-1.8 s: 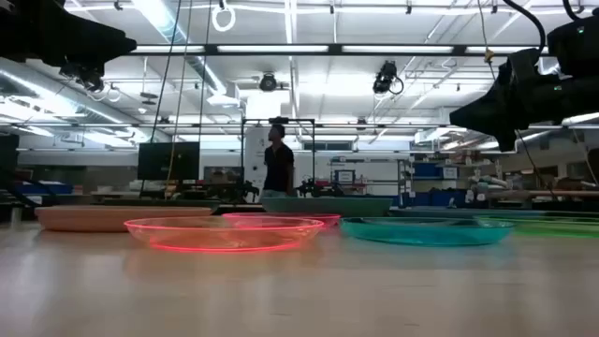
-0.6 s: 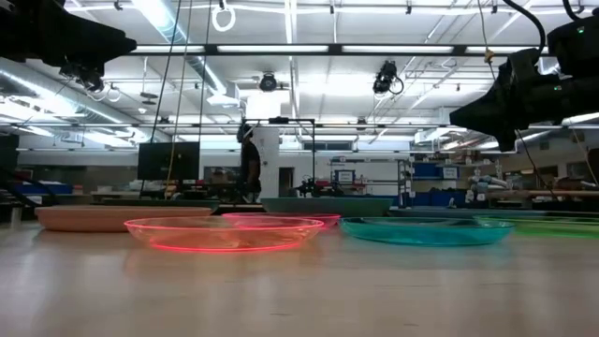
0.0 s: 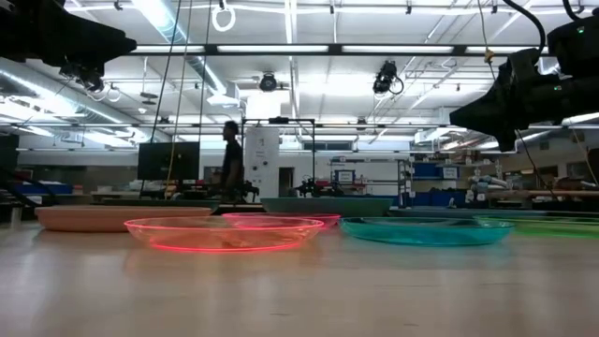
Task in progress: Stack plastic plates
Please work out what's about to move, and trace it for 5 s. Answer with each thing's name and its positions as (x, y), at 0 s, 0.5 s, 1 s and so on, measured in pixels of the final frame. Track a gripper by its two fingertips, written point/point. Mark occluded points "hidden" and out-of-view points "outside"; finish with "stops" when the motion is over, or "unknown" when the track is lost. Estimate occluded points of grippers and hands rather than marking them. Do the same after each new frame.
robot's left gripper: (135, 45)/(125, 37) (135, 15)/outside (135, 9)/outside (152, 22)/(144, 4) (166, 52)/(161, 36) (157, 62)/(152, 47) (156, 64)/(150, 51) (154, 71)/(148, 59) (142, 47)/(133, 31) (139, 28)/(126, 8) (163, 1)/outside
robot's right gripper: (449, 116)/(449, 121) (449, 116)/(449, 121) (448, 106)/(448, 111) (447, 60)/(445, 67) (409, 80)/(408, 86) (374, 103)/(374, 107) (365, 160)/(364, 158) (360, 193)/(352, 183) (364, 207)/(355, 197) (366, 210)/(355, 199) (374, 221)/(361, 211)

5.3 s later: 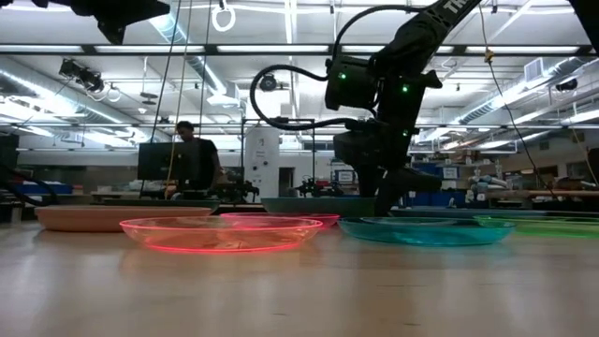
green opaque plate: (327, 207) (327, 207) (331, 200) (371, 177) (431, 189) (454, 201) stops
robot's left gripper: (169, 10)/outside (166, 12)/outside (166, 12)/outside (166, 14)/outside (166, 15)/(159, 1) (166, 15)/(159, 1) (164, 21)/(158, 7) (161, 35)/(155, 22) (156, 33)/(151, 18) (158, 37)/(154, 25) (144, 49)/(140, 37)
robot's right gripper: (376, 218)/(364, 208) (378, 217)/(369, 211) (362, 202)/(361, 201) (395, 171)/(394, 170) (437, 190)/(437, 189) (447, 204)/(447, 202) (429, 177)/(429, 171) (337, 157)/(337, 150) (306, 140)/(308, 136) (264, 138)/(267, 134) (209, 163)/(210, 157)

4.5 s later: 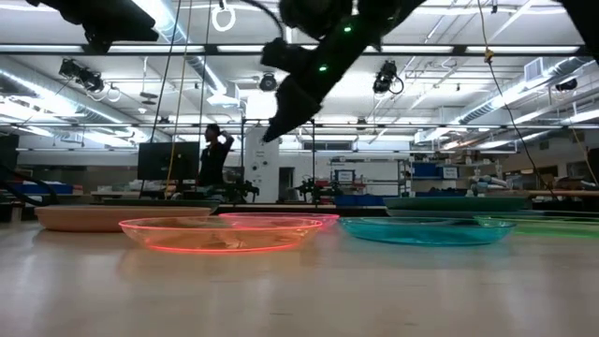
dark green opaque plate: (161, 207) (161, 207) (161, 207) (168, 204) (185, 198) (204, 180) (242, 164) (297, 161) (344, 164) (388, 169) (433, 173)
robot's left gripper: (158, 37)/(154, 25) (144, 49)/(140, 37) (128, 67)/(124, 54) stops
robot's right gripper: (264, 138)/(267, 134) (209, 163)/(210, 157) (190, 190)/(192, 181) (193, 209)/(194, 200) (198, 215)/(198, 213) (206, 182)/(206, 180) (250, 171)/(250, 170) (299, 167)/(299, 166) (324, 163)/(324, 162) (359, 160)/(360, 158) (422, 173)/(422, 172)

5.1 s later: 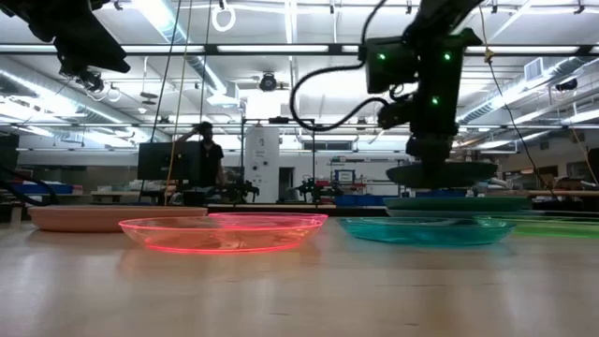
terracotta opaque plate: (118, 218) (118, 218) (118, 218) (118, 218) (118, 218) (118, 218) (118, 218) (118, 218) (117, 218) (113, 206) (155, 174)
robot's left gripper: (129, 71)/(126, 59) (129, 71)/(126, 58) (129, 71)/(126, 59) (130, 70)/(126, 58) (139, 70)/(137, 58) (91, 131)/(81, 119) (42, 180)/(12, 179) (42, 220)/(6, 229) (42, 222)/(6, 232) (23, 224)/(19, 225) (83, 163)/(81, 163)
robot's right gripper: (430, 177)/(430, 176) (439, 198)/(439, 197) (438, 207)/(439, 205) (439, 210)/(440, 207) (426, 195)/(430, 189) (388, 159)/(392, 152) (337, 139)/(337, 134) (326, 130)/(325, 127) (326, 130)/(326, 127) (326, 129)/(324, 127) (313, 112)/(304, 107)

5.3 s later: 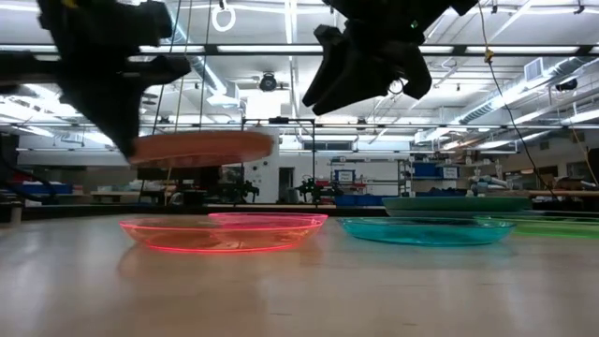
terracotta opaque plate: (199, 149) (240, 132) (260, 95) (271, 88) (276, 89) (298, 98) (350, 131) (408, 143) (442, 160) (451, 170) (454, 179)
robot's left gripper: (136, 155)/(134, 155) (193, 139)/(191, 140) (222, 100)/(220, 100) (236, 90)/(233, 91) (242, 82)/(237, 83) (237, 64)/(225, 64) (229, 71)/(223, 72) (248, 64)/(242, 66) (262, 85)/(257, 88) (239, 76)/(236, 76) (219, 87)/(217, 83)
robot's right gripper: (315, 111)/(305, 103) (319, 105)/(306, 87) (308, 88)/(293, 63) (303, 84)/(295, 70) (306, 88)/(301, 80) (323, 103)/(319, 96) (359, 133)/(357, 128) (406, 145)/(405, 141) (438, 161)/(438, 156) (442, 171)/(442, 166) (445, 184)/(446, 179)

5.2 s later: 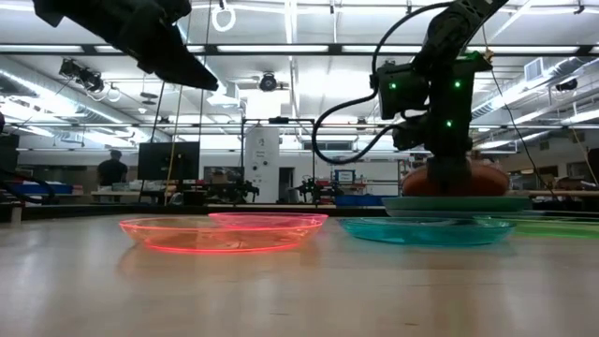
translucent orange plate: (221, 234) (221, 234) (221, 234) (221, 234) (221, 234) (221, 234) (221, 234) (221, 234) (221, 234) (190, 217) (236, 155)
robot's left gripper: (218, 88)/(217, 83) (212, 92)/(209, 86) (204, 102)/(202, 97) (204, 102)/(202, 96) (204, 102)/(202, 96) (194, 112)/(190, 102) (175, 161)/(167, 151) (165, 213)/(168, 198) (170, 226)/(177, 214) (172, 229)/(172, 228) (219, 161)/(220, 160)
robot's right gripper: (445, 190)/(445, 183) (432, 185)/(433, 173) (429, 161)/(430, 150) (411, 130)/(413, 122) (376, 104)/(375, 104) (363, 134)/(358, 134) (384, 160)/(373, 160) (369, 163)/(363, 161) (361, 159)/(354, 156) (360, 155)/(352, 151) (363, 132)/(353, 125)

